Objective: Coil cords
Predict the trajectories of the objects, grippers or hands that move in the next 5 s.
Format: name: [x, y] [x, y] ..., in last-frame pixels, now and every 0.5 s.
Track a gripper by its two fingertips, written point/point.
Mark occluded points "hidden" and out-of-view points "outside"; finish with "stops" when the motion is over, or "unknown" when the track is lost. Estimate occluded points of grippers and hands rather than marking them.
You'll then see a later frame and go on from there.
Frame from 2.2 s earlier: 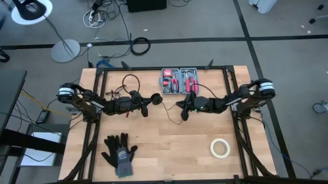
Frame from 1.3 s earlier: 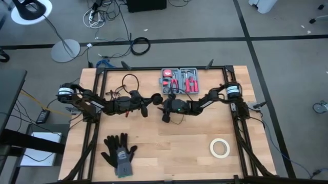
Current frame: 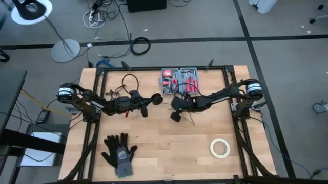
thin black cord: [182, 112] [182, 110] [179, 112] [176, 114] [174, 116] [176, 114] [172, 117] [170, 118] [170, 117] [176, 113] [177, 107]
robot's right gripper: [173, 106]/[173, 106] [173, 102]/[173, 102] [170, 99]/[170, 99] [155, 104]/[155, 104] [160, 111]/[160, 111] [174, 115]/[174, 115] [175, 114]/[175, 114] [165, 116]/[166, 114] [161, 119]/[161, 118] [170, 114]/[170, 114] [171, 101]/[171, 101]

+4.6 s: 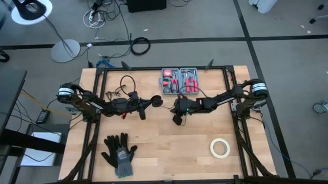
black wire spool: [157, 101] [159, 104] [161, 100] [157, 98] [152, 97] [152, 97] [152, 98] [152, 98] [155, 102] [158, 102] [159, 98]
thin black cord: [177, 112] [177, 106] [173, 106] [169, 107] [167, 108] [166, 109] [166, 109] [168, 109] [172, 103] [170, 100] [166, 104]
robot's right gripper: [171, 111]/[171, 111] [169, 100]/[169, 100] [154, 105]/[155, 104] [162, 111]/[163, 110] [178, 117]/[178, 117] [170, 111]/[171, 109] [160, 114]/[161, 110] [163, 111]/[163, 111] [173, 101]/[173, 101] [163, 96]/[163, 96] [155, 108]/[155, 107]

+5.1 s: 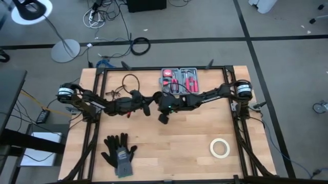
black wire spool: [159, 98] [151, 97] [151, 97] [151, 97] [151, 98] [151, 98] [151, 99] [156, 104] [159, 104] [159, 99] [157, 99]
thin black cord: [166, 105] [165, 106] [160, 110] [160, 110] [160, 110] [160, 109] [164, 106] [169, 97] [167, 98] [162, 104] [163, 106]
robot's left gripper: [155, 98]/[155, 98] [148, 97]/[148, 97] [147, 97]/[147, 97] [147, 98]/[147, 98] [148, 98]/[148, 98] [148, 98]/[148, 98] [148, 98]/[148, 98] [152, 103]/[152, 103] [155, 103]/[155, 103] [155, 99]/[155, 99] [154, 97]/[154, 97]
robot's right gripper: [158, 110]/[158, 109] [175, 111]/[176, 110] [187, 104]/[188, 103] [169, 107]/[169, 106] [154, 111]/[155, 107] [156, 111]/[157, 108] [169, 110]/[169, 110] [173, 97]/[173, 97] [166, 95]/[166, 95] [155, 105]/[155, 105] [165, 110]/[165, 109]

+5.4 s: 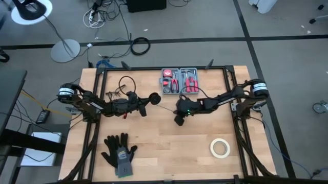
thin black cord: [165, 107] [163, 108] [163, 108] [163, 108] [163, 107] [165, 104] [162, 99] [159, 100] [158, 103] [156, 103] [153, 104]
robot's right gripper: [174, 113]/[174, 112] [174, 110]/[174, 110] [164, 109]/[164, 108] [162, 108]/[163, 105] [162, 110]/[163, 107] [169, 108]/[169, 108] [163, 97]/[163, 97] [153, 99]/[153, 99] [155, 108]/[155, 108] [170, 112]/[170, 112] [175, 112]/[175, 112]

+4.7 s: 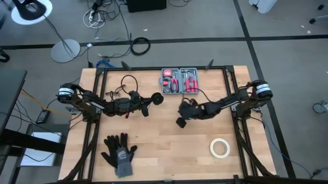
thin black cord: [154, 103] [153, 104] [152, 103] [151, 102] [151, 101] [151, 102] [155, 101] [163, 97] [158, 98] [155, 100] [155, 103]
robot's right gripper: [178, 112]/[178, 112] [169, 114]/[169, 113] [154, 117]/[155, 114] [147, 110]/[148, 107] [145, 108]/[146, 106] [146, 106]/[146, 105] [161, 105]/[161, 105] [169, 94]/[169, 94] [157, 98]/[157, 98] [156, 100]/[157, 98] [155, 103]/[156, 100]

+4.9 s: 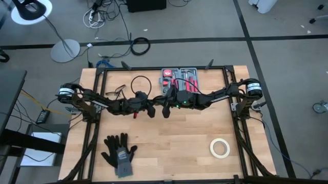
robot's right gripper: [155, 102]/[156, 100] [155, 109]/[155, 105] [165, 111]/[166, 107] [178, 110]/[179, 107] [160, 112]/[161, 110] [157, 115]/[157, 113] [155, 114]/[155, 113] [155, 112]/[155, 112] [157, 111]/[157, 111] [168, 106]/[168, 106] [163, 114]/[164, 111]

